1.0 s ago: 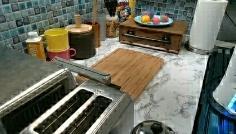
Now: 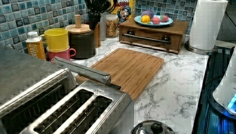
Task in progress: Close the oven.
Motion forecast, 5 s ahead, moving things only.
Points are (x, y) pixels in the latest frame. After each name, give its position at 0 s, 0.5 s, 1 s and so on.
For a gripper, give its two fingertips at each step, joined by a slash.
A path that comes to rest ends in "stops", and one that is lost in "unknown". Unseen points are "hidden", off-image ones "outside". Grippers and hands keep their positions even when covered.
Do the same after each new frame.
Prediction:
glass oven door with metal handle: (77, 76) (77, 76) (77, 76) (77, 76) (77, 76) (77, 76) (77, 76) (77, 75) (77, 75) (76, 73) (73, 68)
black robot gripper: (91, 30)/(93, 30) (95, 44)/(98, 45) (98, 56)/(101, 57) (97, 65)/(99, 66) (95, 69)/(98, 71) (92, 70)/(94, 71) (88, 71)/(91, 72) (85, 74)/(88, 75) (84, 75)/(87, 76) (83, 73)/(85, 74) (78, 67)/(82, 68)

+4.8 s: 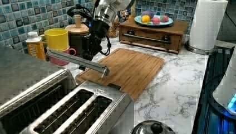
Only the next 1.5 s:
glass oven door with metal handle: (74, 69) (69, 66) (56, 63) (45, 63)
black robot gripper: (80, 69)/(83, 70) (73, 64)/(77, 65) (57, 58)/(61, 59) (39, 56)/(42, 57)

